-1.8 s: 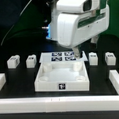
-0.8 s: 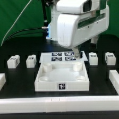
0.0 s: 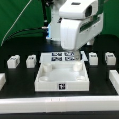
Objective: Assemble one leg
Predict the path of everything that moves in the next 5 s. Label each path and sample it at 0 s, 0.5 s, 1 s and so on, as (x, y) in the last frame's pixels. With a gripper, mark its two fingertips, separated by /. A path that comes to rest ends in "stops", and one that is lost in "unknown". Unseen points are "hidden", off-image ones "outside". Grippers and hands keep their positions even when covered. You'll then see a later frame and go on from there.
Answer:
white square tabletop: (62, 76) (62, 76) (62, 76) (62, 76) (62, 76) (62, 76) (63, 75) (63, 75) (66, 76) (75, 80) (85, 84)
gripper: (80, 59)/(90, 51) (75, 60)/(79, 51) (74, 61)/(76, 53) (68, 61)/(66, 53) (68, 62)/(66, 54) (68, 67)/(66, 58) (68, 67)/(67, 60) (68, 64)/(68, 63) (68, 64)/(68, 63) (78, 69)/(78, 68) (87, 71)/(86, 70)

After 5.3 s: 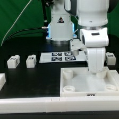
gripper: (91, 71)/(91, 70) (91, 72)/(90, 70) (92, 75)/(89, 66) (90, 66)/(88, 58) (86, 58)/(86, 51) (79, 58)/(88, 52) (85, 55)/(102, 52) (99, 53)/(116, 51) (98, 53)/(115, 52) (102, 52)/(118, 51) (103, 56)/outside

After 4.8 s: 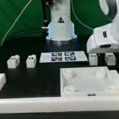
white table leg: (110, 59) (110, 59) (110, 59) (110, 59) (110, 59) (110, 59) (102, 46) (98, 41) (99, 44) (94, 46) (95, 44)
gripper: (103, 55)/outside (103, 58)/(118, 56) (103, 59)/outside (102, 61)/(118, 60) (106, 61)/(114, 60) (106, 61)/(113, 60) (99, 48)/(107, 48) (94, 42)/(102, 42) (96, 45)/(104, 45) (90, 44)/(99, 43) (90, 42)/(99, 41)

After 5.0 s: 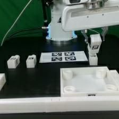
white table leg: (95, 44) (97, 47) (103, 56) (97, 60) (104, 65) (112, 70) (113, 73) (113, 75) (112, 75) stops
gripper: (90, 42)/(99, 41) (93, 46)/(102, 44) (98, 54)/(108, 52) (92, 55)/(102, 54) (99, 59)/(109, 57) (107, 64)/(118, 63) (109, 66)/outside (109, 70)/(118, 68) (106, 69)/(116, 67) (99, 68)/outside (100, 63)/outside

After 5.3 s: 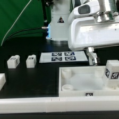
white table leg: (112, 75) (112, 75) (112, 75) (112, 76) (111, 76) (111, 76) (110, 76) (108, 76) (107, 76) (109, 76) (112, 76)
gripper: (100, 64)/outside (100, 65)/outside (100, 64)/outside (99, 65)/outside (96, 67)/outside (98, 71)/outside (102, 70)/(118, 68) (101, 72)/(112, 69) (101, 71)/(113, 71) (105, 69)/(116, 72) (108, 68)/(117, 73)

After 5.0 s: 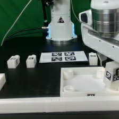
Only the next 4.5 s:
gripper: (108, 68)/(117, 73) (101, 67)/outside (99, 69)/outside (101, 72)/outside (107, 71)/(117, 68) (105, 71)/(117, 70) (109, 69)/outside (111, 68)/outside (109, 66)/outside (102, 68)/outside

